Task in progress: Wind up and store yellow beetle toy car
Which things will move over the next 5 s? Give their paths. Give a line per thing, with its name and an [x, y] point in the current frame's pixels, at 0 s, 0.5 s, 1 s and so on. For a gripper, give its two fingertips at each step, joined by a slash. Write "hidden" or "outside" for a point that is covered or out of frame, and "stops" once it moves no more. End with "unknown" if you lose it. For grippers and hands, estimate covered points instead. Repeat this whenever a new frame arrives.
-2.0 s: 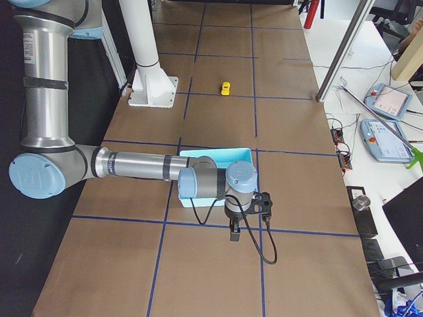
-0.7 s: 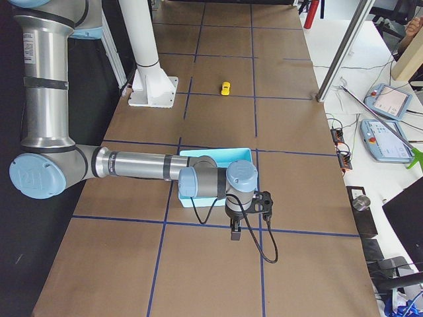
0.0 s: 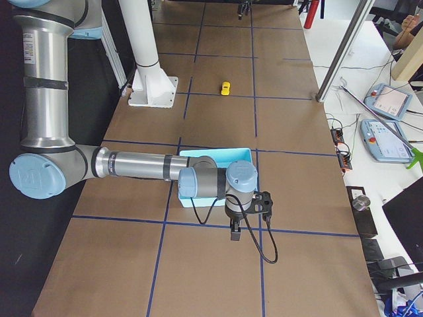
robot's left gripper: [247, 24]/[240, 28] [245, 43]/[235, 45] [236, 62]/[224, 63] [233, 79]/[219, 79] [231, 90]/[216, 89] [232, 94]/[217, 92] [231, 94]/[217, 92] [231, 92]/[217, 91] [230, 94]/[216, 92] [229, 95]/[215, 93] [229, 96]/[217, 95]

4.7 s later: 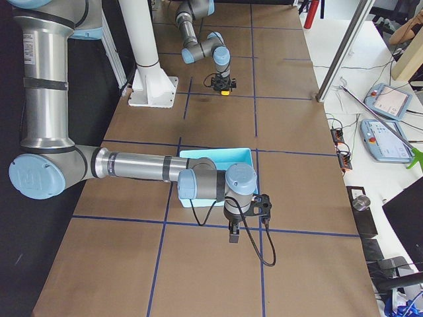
yellow beetle toy car: [225, 89] [226, 89] [228, 89] [230, 89] [232, 90] stops
robot's left gripper: [229, 95]/[215, 94] [228, 97]/[220, 96] [232, 95]/[225, 94] [235, 96]/[227, 95] [235, 99]/[227, 99] stops

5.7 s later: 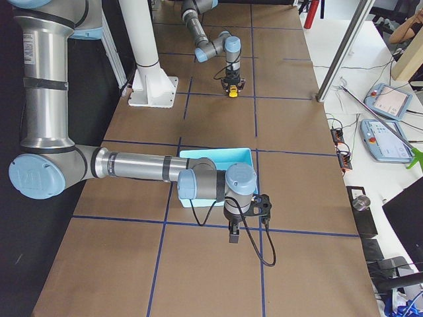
yellow beetle toy car: [233, 91] [233, 88] [232, 86] [232, 84] [231, 83] [229, 99] [227, 122] [224, 142] [223, 149] [223, 149] hidden
robot's left gripper: [235, 99]/[227, 99] [235, 98]/[227, 97] [234, 96]/[227, 95] [233, 92]/[225, 92] [232, 92]/[225, 91] [235, 91]/[222, 90] [235, 91]/[222, 90] [236, 90]/[223, 89] [240, 87]/[226, 87] [247, 76]/[234, 77] [249, 62]/[236, 63]
robot's right gripper: [233, 214]/[233, 238] [234, 213]/[233, 236] [234, 213]/[233, 236] [234, 213]/[233, 237] [234, 213]/[233, 237] [234, 213]/[233, 237] [234, 213]/[233, 237] [234, 213]/[233, 237] [234, 213]/[233, 237] [234, 213]/[234, 237] [238, 207]/[239, 231]

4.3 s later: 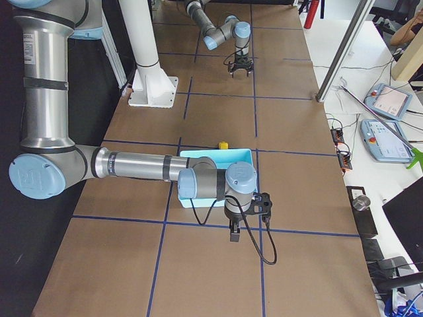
robot's left gripper: [246, 80]/[233, 80] [248, 67]/[235, 67] [248, 50]/[236, 52] [245, 30]/[235, 33] [247, 13]/[238, 18] [245, 4]/[240, 9] [243, 2]/[241, 8] outside/[237, 5] stops
robot's right gripper: [234, 213]/[234, 237] [235, 211]/[235, 235] [243, 186]/[247, 208] [239, 145]/[249, 161] [230, 127]/[243, 140] [217, 123]/[231, 134] [214, 134]/[231, 138] [218, 143]/[235, 145] [216, 146]/[233, 147] [213, 148]/[230, 149] [216, 150]/[228, 151]

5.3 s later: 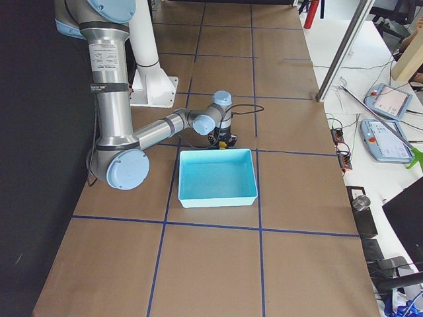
yellow beetle toy car: [223, 148] [221, 132] [220, 151] [219, 170] [218, 183] stops
robot's right gripper: [219, 149]/[227, 150] [218, 133]/[227, 133] [214, 145]/[223, 145] [214, 173]/[224, 173] [213, 184]/[223, 185] [211, 184]/[220, 184] [211, 182]/[221, 183] [208, 176]/[227, 176] [212, 173]/[232, 175] [222, 179]/[242, 191] [220, 190]/[228, 213]

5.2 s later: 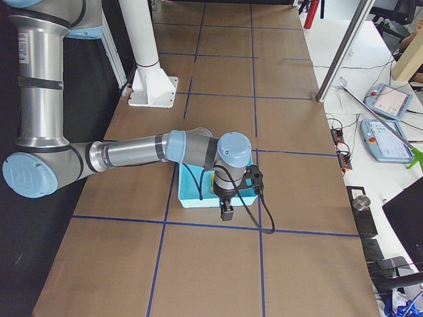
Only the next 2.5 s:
robot's right gripper: [218, 194]/[221, 219] [217, 200]/[211, 224] [217, 204]/[211, 229] [219, 212]/[213, 236] [221, 210]/[216, 235] [224, 205]/[220, 230]

